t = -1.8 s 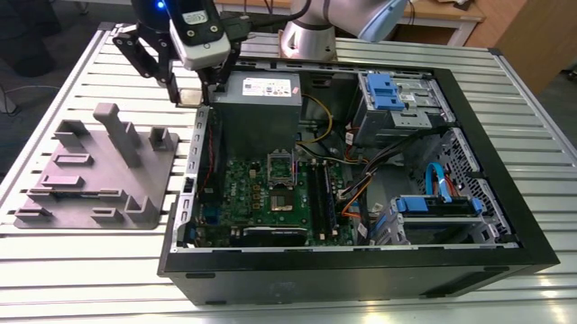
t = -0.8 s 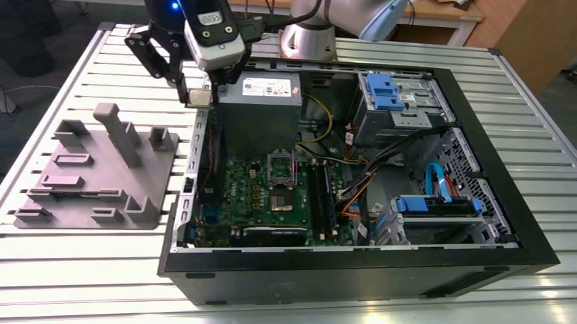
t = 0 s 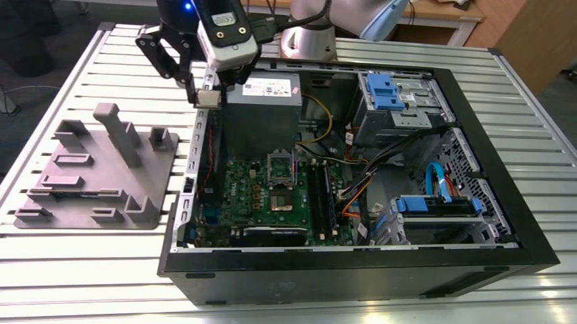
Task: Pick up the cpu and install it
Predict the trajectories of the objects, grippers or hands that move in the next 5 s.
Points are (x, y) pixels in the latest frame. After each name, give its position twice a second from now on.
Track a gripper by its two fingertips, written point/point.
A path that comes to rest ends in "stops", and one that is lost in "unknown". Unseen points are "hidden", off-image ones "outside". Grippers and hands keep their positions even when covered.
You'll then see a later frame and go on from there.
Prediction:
silver square CPU chip: (208, 99) (214, 99) (220, 99) (226, 99) (231, 99) (237, 99) (243, 100) (249, 100) (256, 100) (263, 100) (270, 100)
gripper: (224, 110)/(196, 109) (229, 110)/(202, 109) (236, 110)/(209, 109) (241, 110)/(214, 109) (247, 110)/(220, 109) (253, 110)/(226, 109) (259, 110)/(232, 109) (265, 110)/(238, 109) (271, 110)/(244, 109) (277, 110)/(251, 109) (284, 110)/(257, 109)

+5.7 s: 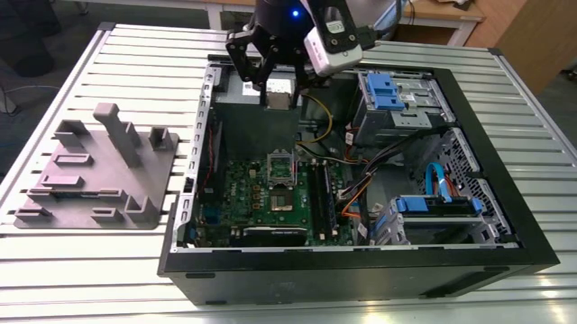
silver square CPU chip: (279, 101) (284, 101) (289, 102) (293, 102) (298, 102) stops
gripper: (292, 110)/(266, 109) (298, 110)/(272, 109) (303, 110)/(277, 109) (309, 110)/(283, 109) (312, 110)/(286, 109) stops

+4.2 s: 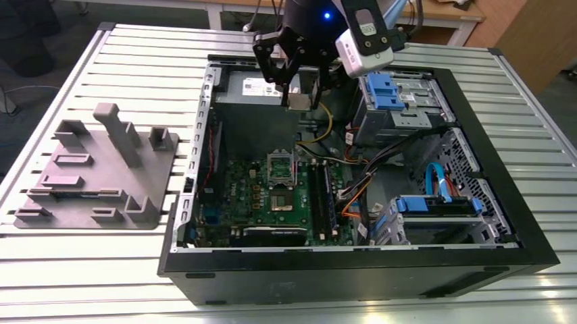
silver square CPU chip: (299, 102) (299, 104) (299, 106) (299, 108) (298, 111) (298, 112) (297, 113) (296, 113) (294, 117) (293, 122) (292, 127)
gripper: (314, 110)/(288, 109) (314, 111)/(288, 109) (314, 114)/(288, 112) (313, 117)/(287, 116) (313, 120)/(287, 119) (312, 121)/(287, 120) (312, 121)/(287, 120) (311, 122)/(286, 121) (309, 125)/(283, 124) (309, 130)/(283, 129) (308, 136)/(282, 135)

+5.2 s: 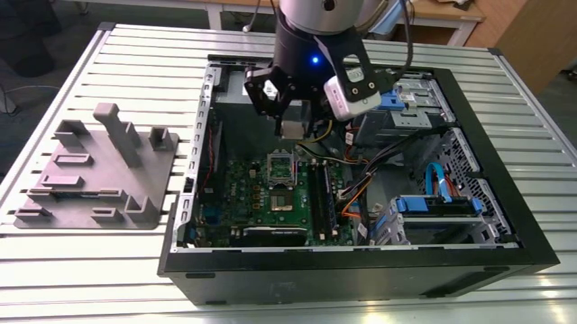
silver square CPU chip: (292, 130) (291, 134) (289, 139) (288, 144) (288, 145) (288, 146) (288, 149) (287, 152) (286, 156) (286, 159) (286, 162)
gripper: (308, 138)/(282, 137) (307, 144)/(281, 143) (305, 148)/(279, 147) (303, 152)/(278, 152) (303, 154)/(278, 153) (303, 154)/(278, 153) (304, 157)/(279, 156) (304, 161)/(279, 160) (303, 165)/(279, 164) (302, 167)/(278, 167) (301, 170)/(278, 170)

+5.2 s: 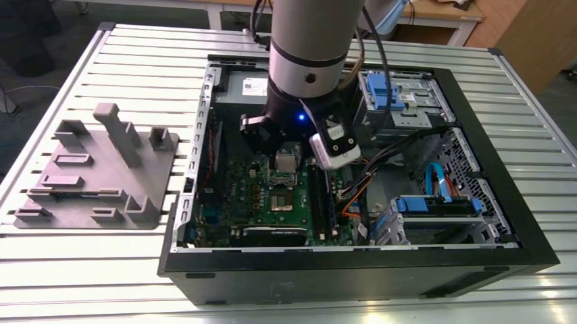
silver square CPU chip: (286, 163) (285, 168) (285, 172) (285, 173) (285, 173) (284, 174) (282, 176) (281, 178) (281, 181) stops
gripper: (301, 172)/(278, 172) (301, 178)/(278, 177) (301, 181)/(278, 181) (301, 182)/(277, 182) (301, 181)/(277, 181) (300, 182)/(277, 182) (298, 184)/(275, 184) (297, 187)/(274, 187) (297, 190)/(274, 190) stops

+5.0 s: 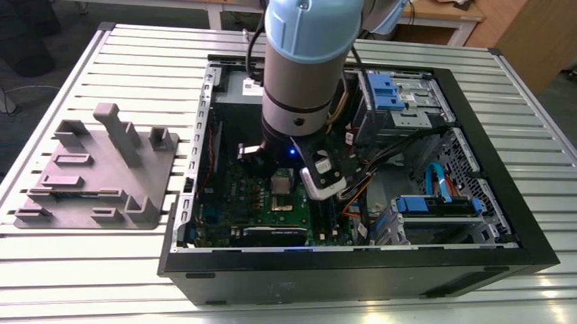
silver square CPU chip: (280, 185) (280, 186) (280, 187) (280, 189) (279, 190) (279, 193) (279, 196) stops
gripper: (296, 194)/(273, 194) (296, 195)/(273, 195) (296, 195)/(273, 195) (295, 197)/(273, 197) (295, 199)/(273, 199) (295, 201)/(273, 201) (295, 204)/(273, 204) (296, 207)/(274, 207) stops

